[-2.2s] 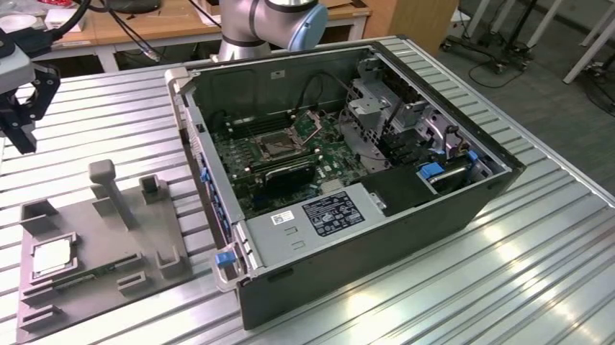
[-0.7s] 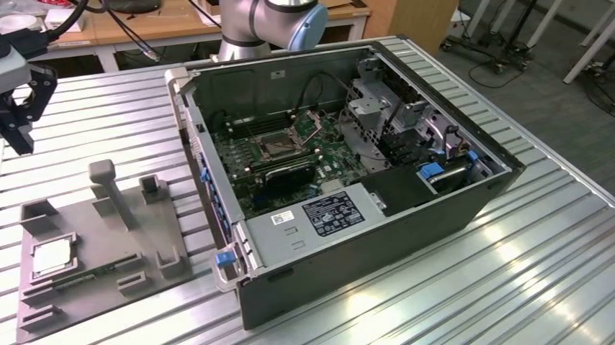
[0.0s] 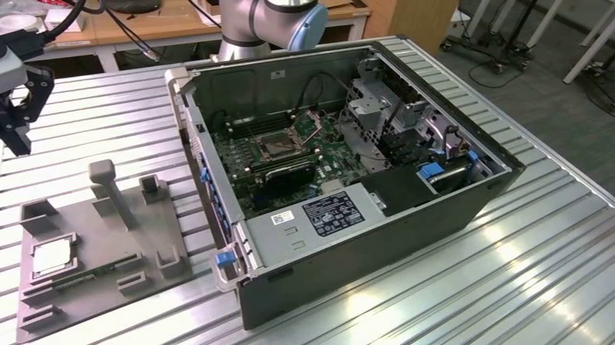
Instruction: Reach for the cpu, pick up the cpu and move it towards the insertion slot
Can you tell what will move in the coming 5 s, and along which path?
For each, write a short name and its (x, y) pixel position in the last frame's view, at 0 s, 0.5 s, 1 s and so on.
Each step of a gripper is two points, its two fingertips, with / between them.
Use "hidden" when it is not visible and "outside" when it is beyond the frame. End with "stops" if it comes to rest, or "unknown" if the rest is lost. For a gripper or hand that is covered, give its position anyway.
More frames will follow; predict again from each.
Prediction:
black two-finger gripper: (24, 151)/(20, 152) (23, 152)/(19, 153) (21, 152)/(18, 153) (20, 152)/(16, 153) (19, 153)/(15, 154) (18, 153)/(14, 154) (17, 154)/(13, 155) (15, 154)/(12, 155) (13, 154)/(9, 155) stops

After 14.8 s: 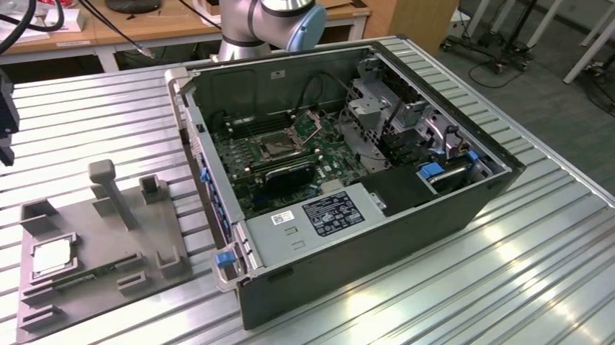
black two-finger gripper: (10, 162)/(7, 164) (10, 162)/(7, 164) (11, 163)/(8, 165) (13, 166)/(10, 168) (18, 171)/(15, 173) (22, 175)/(19, 177) (26, 180)/(23, 182) (30, 184)/(27, 186) (33, 187)/(30, 189) (36, 190)/(33, 192) (38, 193)/(35, 195)

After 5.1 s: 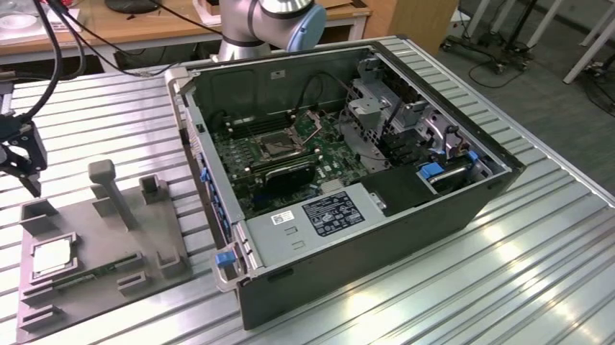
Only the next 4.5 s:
black two-finger gripper: (38, 194)/(36, 196) (40, 196)/(38, 197) (42, 198)/(40, 199) (44, 200)/(42, 201) (46, 201)/(43, 203) (47, 204)/(45, 205) (49, 205)/(46, 207) (52, 206)/(49, 208) (55, 206)/(53, 208) (59, 206)/(56, 208)

